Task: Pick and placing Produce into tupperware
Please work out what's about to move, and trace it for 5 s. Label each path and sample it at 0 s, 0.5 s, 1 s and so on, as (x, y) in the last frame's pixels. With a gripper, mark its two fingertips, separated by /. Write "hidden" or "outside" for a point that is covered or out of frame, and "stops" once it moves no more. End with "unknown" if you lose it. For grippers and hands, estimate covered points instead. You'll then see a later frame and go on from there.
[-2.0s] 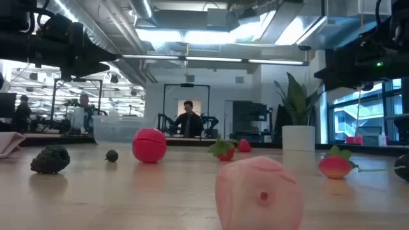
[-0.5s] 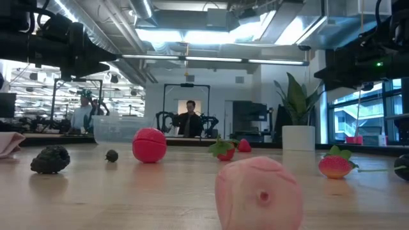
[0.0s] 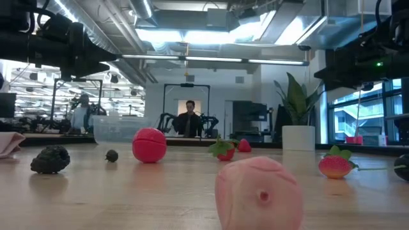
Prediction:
robot's left gripper: (110, 68)/(116, 60) (110, 68)/(116, 60) (110, 68)/(116, 60) (109, 69)/(116, 60) (113, 63)/(117, 52) (137, 43)/(134, 38) (143, 78)/(127, 73) (132, 126)/(117, 125) (118, 148)/(102, 150) (118, 154)/(102, 157) (123, 158)/(111, 160)

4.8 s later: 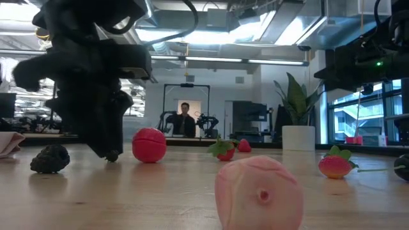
robot's left gripper: (121, 154)/(108, 156) (120, 166)/(108, 170) (117, 168)/(107, 171) (107, 172)/(99, 173) (105, 172)/(97, 174) (103, 167)/(100, 167) (140, 96)/(140, 96) (136, 77)/(138, 77) (124, 104)/(126, 104) (123, 124)/(127, 125) (142, 98)/(147, 97)

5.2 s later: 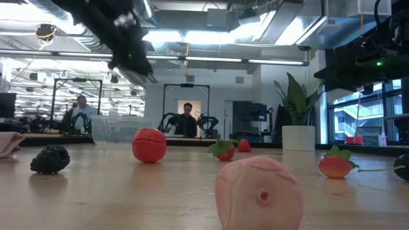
blackberry: (50, 160) (50, 160) (50, 160) (50, 160) (50, 160) (50, 160) (50, 160) (50, 160) (52, 159) (87, 108) (109, 94)
robot's left gripper: (149, 74)/(153, 72) (153, 32)/(152, 11) (129, 25)/outside (53, 128)/(33, 103) (89, 119)/(69, 108) (76, 130)/(54, 122) (61, 166)/(31, 172) (62, 168)/(40, 174) (59, 170)/(49, 172) (83, 125)/(80, 124) (150, 62)/(154, 60)

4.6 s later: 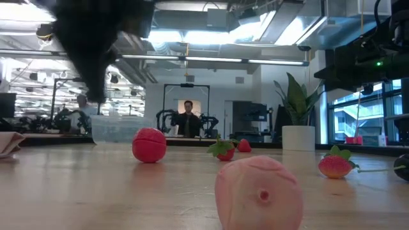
blackberry: (96, 95) (112, 94) (128, 93) (134, 112) hidden hidden hidden hidden hidden hidden hidden
robot's left gripper: (105, 103)/(104, 101) (149, 62)/(152, 61) (134, 85)/(138, 86) (131, 119)/(135, 120) (132, 126)/(139, 128) (150, 91)/(156, 90) (178, 35)/(179, 28) (201, 3)/outside (202, 7)/outside (178, 91)/(168, 85) (165, 120)/(153, 118)

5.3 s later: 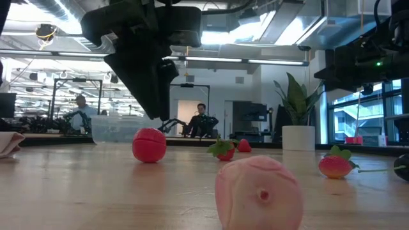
large red toy strawberry: (150, 145) (150, 145) (150, 145) (150, 145) (150, 145) (151, 145) (153, 146) (153, 146) (158, 120) (158, 59) (141, 56)
robot's left gripper: (166, 120)/(157, 117) (166, 120)/(157, 116) (160, 122)/(149, 117) (158, 127)/(147, 124) (157, 142)/(150, 144) (152, 160)/(143, 164) (159, 159)/(153, 162) (157, 160)/(153, 162) (165, 130)/(163, 131) (157, 56)/(159, 59) (134, 55)/(141, 59)

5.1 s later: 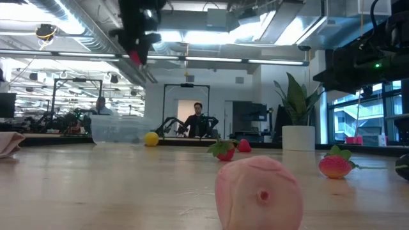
large red toy strawberry: (137, 56) (139, 89) (135, 112) (128, 121) (121, 130) (115, 137) (115, 137) (115, 137) (113, 137) (111, 137) (110, 137)
robot's left gripper: (135, 62)/(144, 64) (136, 98)/(144, 100) (133, 117)/(140, 121) (133, 117)/(140, 121) (129, 114)/(136, 120) (130, 109)/(134, 114) (155, 108)/(151, 112) (154, 124)/(153, 130) (155, 129)/(157, 135) (153, 131)/(156, 135) (151, 131)/(155, 136)

